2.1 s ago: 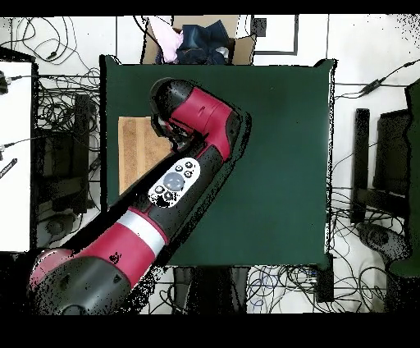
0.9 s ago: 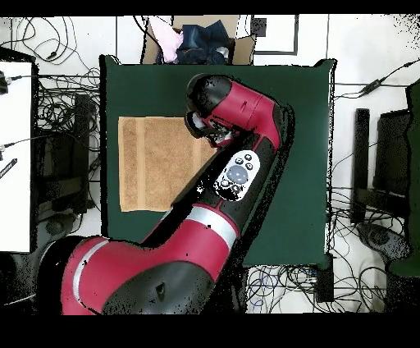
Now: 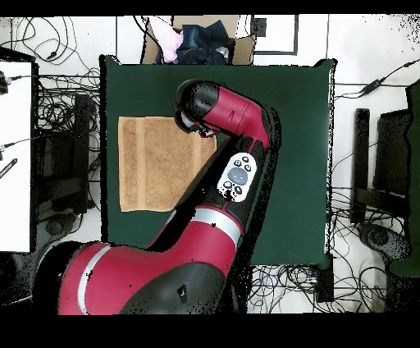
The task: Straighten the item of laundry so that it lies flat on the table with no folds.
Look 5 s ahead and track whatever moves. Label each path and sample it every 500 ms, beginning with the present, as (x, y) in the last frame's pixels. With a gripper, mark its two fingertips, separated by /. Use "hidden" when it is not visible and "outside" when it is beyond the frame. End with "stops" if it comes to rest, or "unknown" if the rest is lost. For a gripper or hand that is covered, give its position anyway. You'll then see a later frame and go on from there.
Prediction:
gripper: (204, 120)/(211, 132) (199, 119)/(205, 130) (195, 121)/(202, 132) (197, 130)/(204, 141) (197, 142)/(204, 153) (192, 154)/(198, 164) (194, 167)/(200, 178) (196, 175)/(202, 186) (191, 172)/(198, 182) stops

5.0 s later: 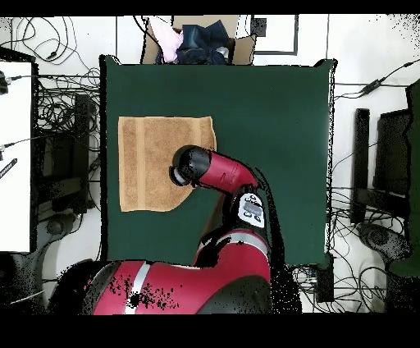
tan towel: (167, 162) (167, 162) (167, 162) (167, 162) (168, 163) (168, 163) (174, 165) (188, 169) (205, 173) stops
gripper: (191, 169)/(198, 179) (194, 172)/(200, 182) (197, 174)/(203, 184) (197, 173)/(203, 183) (198, 175)/(199, 175) (199, 175)/(199, 175) (204, 175)/(204, 176) (225, 178)/(226, 179) (239, 182)/(239, 182) (237, 180)/(244, 188) (236, 180)/(243, 189)

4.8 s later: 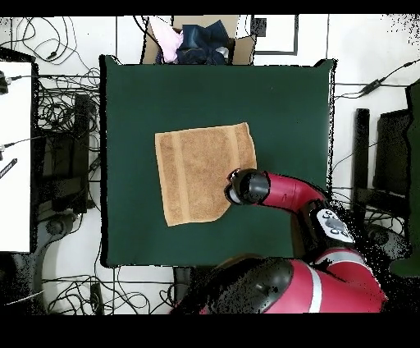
tan towel: (205, 173) (207, 175) (206, 175) (198, 174) (192, 175) (190, 175) (190, 175) (190, 173) (189, 172) (188, 169) (187, 168)
gripper: (236, 180)/(244, 189) (237, 183)/(239, 185) (237, 184)/(237, 184) (226, 188)/(226, 188) (212, 199)/(212, 199) (213, 197)/(213, 197) (212, 196)/(212, 196) (207, 196)/(207, 196) (202, 192)/(202, 192) (197, 185)/(197, 185) (193, 178)/(193, 178)

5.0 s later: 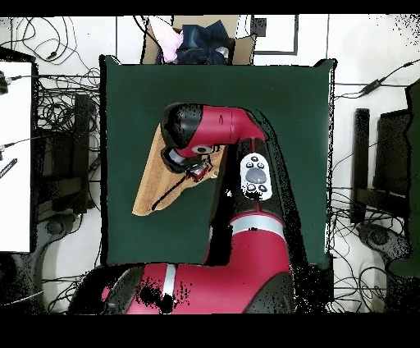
tan towel: (187, 168) (189, 173) (190, 178) (190, 178) (190, 178) (190, 178) (190, 177) (190, 176) (189, 172) (187, 164) (185, 151)
gripper: (193, 178)/(194, 178) (188, 176)/(199, 184) (187, 175)/(197, 183) (188, 165)/(197, 173) (189, 154)/(198, 162) (188, 143)/(197, 150) (189, 142)/(189, 142) (189, 140)/(189, 140) (187, 136)/(188, 138) (184, 126)/(185, 127) (181, 112)/(182, 114)

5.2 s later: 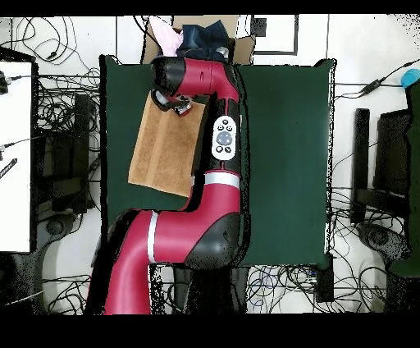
tan towel: (184, 146) (182, 135) (181, 131) stops
gripper: (181, 110)/(182, 111) (177, 96)/(177, 96) (174, 93)/(174, 93) (172, 91)/(172, 91) (169, 96)/(169, 96) (159, 89)/(159, 89) (148, 84)/(148, 84) (164, 91)/(164, 91) (192, 121)/(192, 121) (215, 140)/(215, 140) (224, 141)/(224, 141)

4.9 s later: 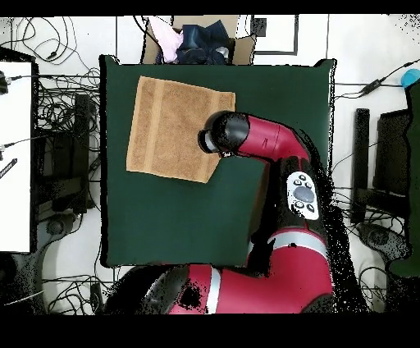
gripper: (224, 143)/(224, 143) (214, 135)/(219, 145) (208, 134)/(214, 145) (209, 135)/(214, 147) (202, 147)/(207, 158) (199, 148)/(204, 158) (201, 151)/(207, 161) stops

